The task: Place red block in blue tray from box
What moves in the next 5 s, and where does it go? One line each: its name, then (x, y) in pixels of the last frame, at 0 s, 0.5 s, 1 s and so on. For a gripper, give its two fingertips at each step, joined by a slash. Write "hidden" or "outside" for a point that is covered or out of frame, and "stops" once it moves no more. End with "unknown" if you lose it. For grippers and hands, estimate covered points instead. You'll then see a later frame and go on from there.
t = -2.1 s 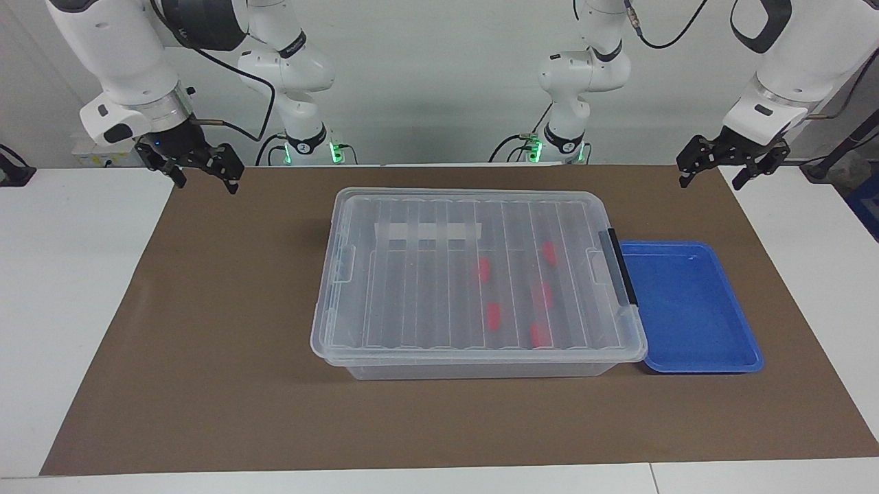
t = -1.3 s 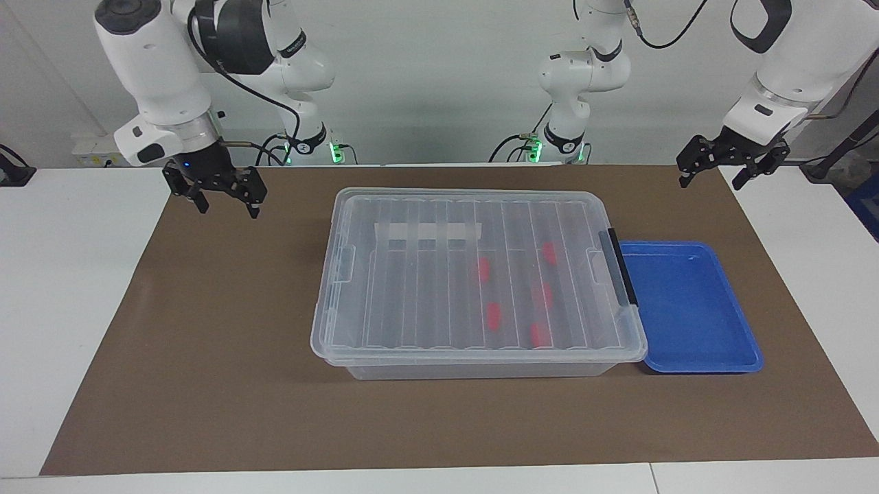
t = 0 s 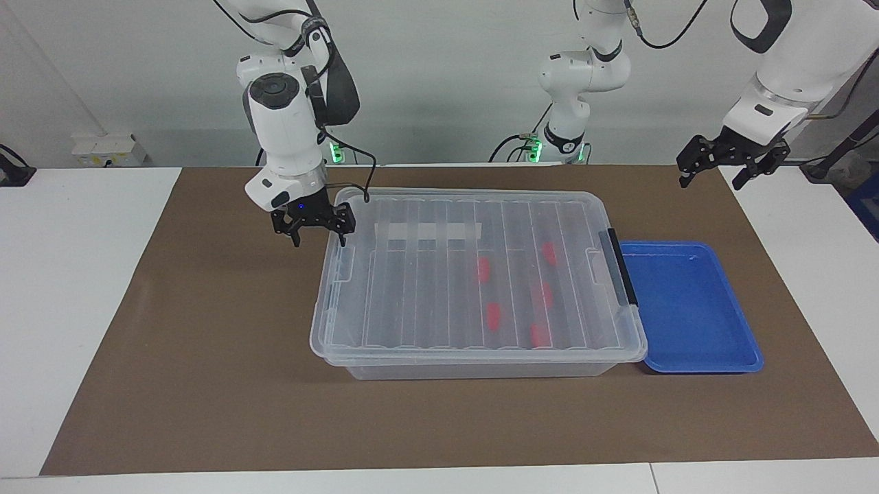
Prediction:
clear plastic box lid: (474, 273) (450, 273) (422, 273) (366, 274) (359, 274) stops
robot's left gripper: (687, 183)/(737, 184) (687, 183)/(737, 184) (687, 183)/(737, 184) (687, 183)/(737, 184) (687, 183)/(737, 184) (679, 180)/(729, 182) (611, 207)/(658, 201) (547, 256)/(588, 253) (533, 295)/(570, 291) (531, 299)/(565, 296) (541, 299)/(554, 297)
robot's right gripper: (299, 244)/(342, 244) (271, 243)/(313, 244) (224, 247)/(268, 244) (189, 249)/(234, 247) (182, 248)/(227, 247) (179, 248)/(224, 246) (173, 240)/(219, 242) (171, 205)/(218, 212) (161, 178)/(209, 187) (171, 177)/(222, 183) (187, 178)/(237, 184)

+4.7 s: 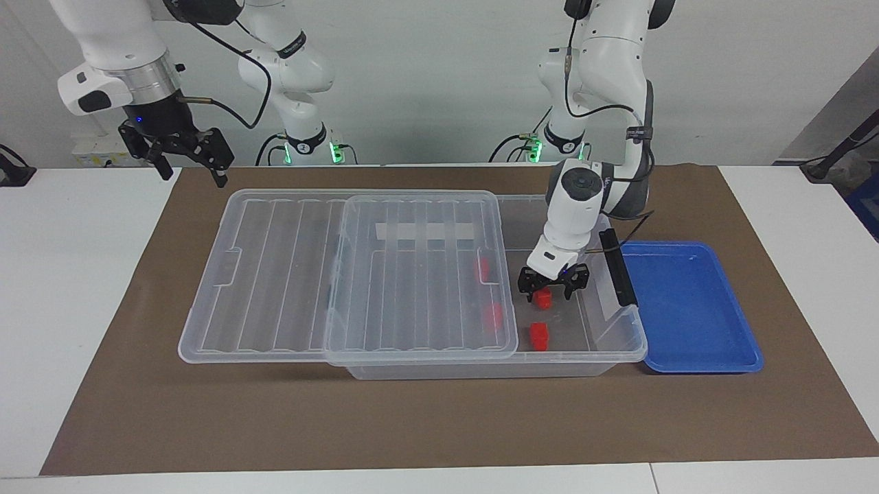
red block: (541, 295) (550, 288) (609, 234) (710, 240) (710, 270) (688, 297) (677, 300) stops
robot's left gripper: (536, 300)/(558, 298) (541, 288)/(554, 285) (595, 234)/(610, 230) (703, 239)/(720, 239) (692, 277)/(709, 279) (673, 300)/(688, 301) (668, 302)/(683, 304) (684, 260)/(728, 266) (714, 181)/(766, 186) (699, 185)/(751, 191) (670, 185)/(719, 192)
robot's right gripper: (183, 177)/(233, 184) (185, 178)/(236, 184) (183, 178)/(232, 185) (182, 178)/(232, 185) (182, 178)/(232, 185) (179, 193)/(211, 199) (167, 214)/(167, 214) (140, 229)/(140, 229) (138, 240)/(138, 240) (170, 250)/(171, 250) (200, 254)/(200, 254)

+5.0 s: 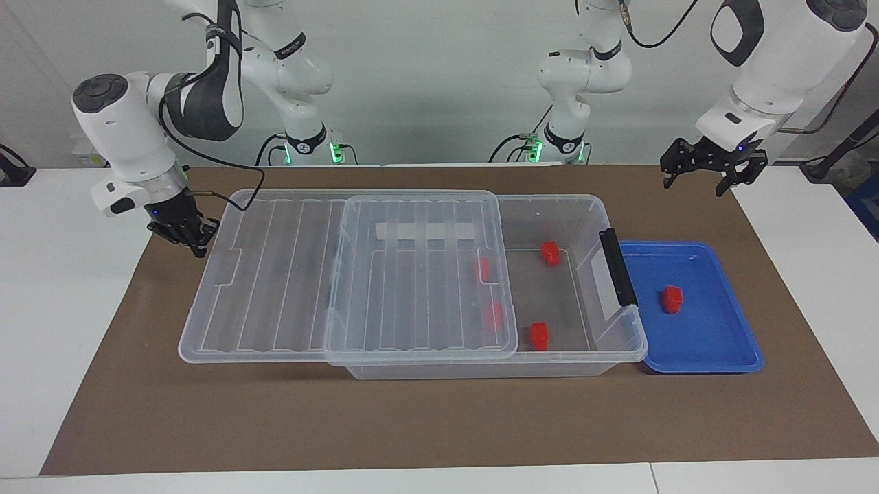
clear plastic box lid: (356, 274) (388, 274) (439, 273) (467, 273) stops
robot's right gripper: (201, 254)/(202, 254) (238, 256)/(238, 256) (290, 251)/(291, 251) (320, 247)/(320, 246) (320, 247)/(321, 246) (311, 244)/(311, 243) (241, 226)/(273, 227) (203, 199)/(253, 204) (190, 190)/(240, 196) (194, 192)/(244, 198) (198, 190)/(248, 196)

